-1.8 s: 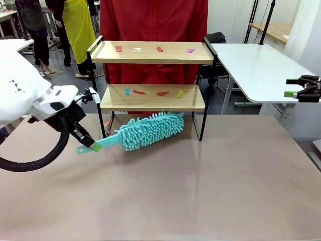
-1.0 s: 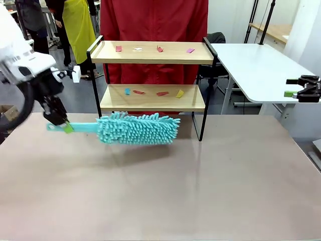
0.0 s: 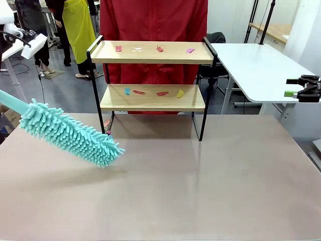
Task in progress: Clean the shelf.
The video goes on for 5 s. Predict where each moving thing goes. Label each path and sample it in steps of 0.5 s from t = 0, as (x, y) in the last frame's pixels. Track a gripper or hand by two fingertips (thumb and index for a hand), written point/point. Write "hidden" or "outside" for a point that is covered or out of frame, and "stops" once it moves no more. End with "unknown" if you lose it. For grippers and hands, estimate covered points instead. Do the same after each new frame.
teal microfiber duster: (59, 130) (59, 130) (59, 131) (59, 131) (59, 131) (59, 131) (60, 131) (60, 131) (84, 116) (120, 66) (158, 7)
human hand with red sleeve: outside outside outside outside (141, 31)/(141, 40) (132, 34)/(133, 42) (132, 34)/(133, 42) (132, 34)/(132, 42) (133, 34)/(132, 42) (152, 52)/(155, 58) (177, 75)/(183, 79)
robot's left gripper: outside outside outside outside outside outside outside outside (6, 98)/(9, 95) (38, 71)/(40, 69) (93, 17)/(92, 17)

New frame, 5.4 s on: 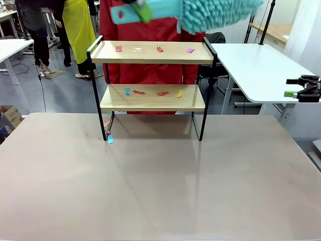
teal microfiber duster: (196, 9) (211, 20) (214, 21) (201, 21) (201, 28) (199, 34) (202, 44) (201, 47) (189, 45) (170, 44) (147, 44)
white paper scrap: (137, 49) (137, 49) (137, 49) (137, 49) (137, 49) (137, 49) (137, 49) (137, 49) (137, 49) (137, 49) (128, 49)
folded red paper scrap: (160, 49) (160, 49) (160, 49) (160, 49) (160, 49) (160, 49) (160, 49) (160, 49) (160, 49) (151, 49) (132, 48)
purple paper scrap: (190, 51) (190, 51) (190, 51) (190, 51) (190, 51) (190, 51) (188, 51) (185, 51) (175, 50) (157, 49) (135, 48)
robot's left gripper: (151, 21)/(148, 21) (186, 29)/(182, 29) (188, 32)/(184, 32) (191, 33)/(186, 32) (203, 42)/(198, 41) (209, 46)/(204, 46) (212, 58)/(207, 58) (210, 61)/(205, 61) (199, 59)/(194, 59) (175, 59)/(171, 59) (151, 59)/(146, 59)

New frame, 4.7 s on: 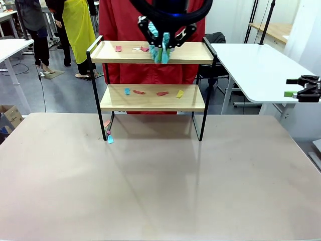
teal microfiber duster: (160, 44) (138, 44) (114, 43) (93, 38) (77, 26) (83, 23) (86, 22) (99, 14) (121, 13) (132, 22) (125, 58)
red square paper scrap: (118, 49) (118, 49) (98, 48) (87, 66) (89, 112) (88, 120) stops
white paper scrap: (137, 49) (122, 49) (100, 51) (88, 68) (94, 110) (108, 131) stops
folded red paper scrap: (144, 49) (124, 48) (102, 48) (91, 66) (95, 109) (96, 117) stops
purple paper scrap: (148, 49) (126, 48) hidden hidden (99, 47) stops
robot's left gripper: (166, 59)/(161, 59) (140, 58)/(136, 57) (114, 57)/(110, 56) (90, 52)/(85, 50) (72, 35)/(67, 33) (82, 33)/(77, 31) (82, 36)/(77, 34) (95, 26)/(90, 25) (99, 19)/(94, 19) (88, 29)/(86, 28) (56, 53)/(56, 52)

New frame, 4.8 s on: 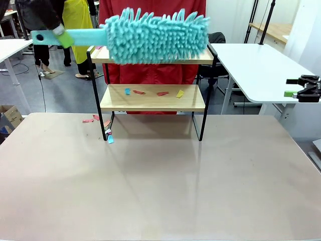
teal microfiber duster: (135, 37) (110, 88) (89, 117) (78, 126) (79, 127) (79, 127) (79, 127) (79, 127) (79, 127) (79, 127) (95, 126)
human hand with red sleeve: outside outside outside outside outside outside (158, 77)/(161, 84) (151, 79)/(153, 88) (152, 80)/(153, 88) (152, 80)/(153, 88) (153, 77)/(154, 85)
robot's left gripper: (71, 44)/(70, 43) (37, 68)/(39, 66) (17, 91)/(20, 89) (13, 91)/(16, 89) stops

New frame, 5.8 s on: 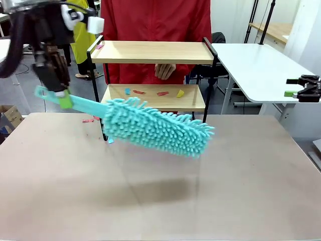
teal microfiber duster: (138, 123) (158, 103) (169, 92) (175, 90) (177, 91) (182, 91) (188, 92) (193, 94) (193, 97) (191, 99) (173, 97)
human hand with red sleeve: (156, 70)/(156, 76) (176, 83)/(181, 86) outside outside outside outside outside outside outside outside outside
robot's left gripper: (69, 107)/(70, 105) (116, 106)/(113, 105) (140, 100)/(136, 99) (157, 104)/(153, 104) (158, 105)/(154, 104) (179, 108)/(175, 108) (194, 103)/(189, 103) (204, 114)/(200, 114) (203, 122)/(199, 122) (199, 125)/(195, 125) (180, 120)/(176, 121)

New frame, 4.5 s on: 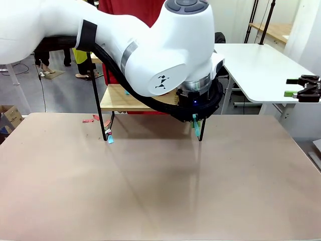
teal microfiber duster: (191, 99) (173, 97) (145, 94) (110, 89) (110, 90) (114, 90) (122, 90) (130, 91) (134, 93) (132, 95) (111, 93)
blue paper scrap: (127, 91) hidden hidden (91, 131) (86, 132) (83, 133) stops
narrow red paper strip: hidden hidden (125, 91) (90, 129) stops
wide red paper strip: (162, 93) (158, 94) hidden (100, 123) stops
yellow paper scrap: (178, 95) hidden hidden (93, 110) (91, 122) (90, 129) stops
robot's left gripper: (199, 125)/(195, 125) (180, 120)/(176, 121) (145, 118)/(141, 118) (107, 113)/(103, 112) (105, 109)/(101, 109) (111, 110)/(107, 109) (117, 103)/(113, 103) (109, 104)/(106, 102) (96, 106)/(94, 104) (87, 107)/(86, 105) (55, 91)/(55, 88)

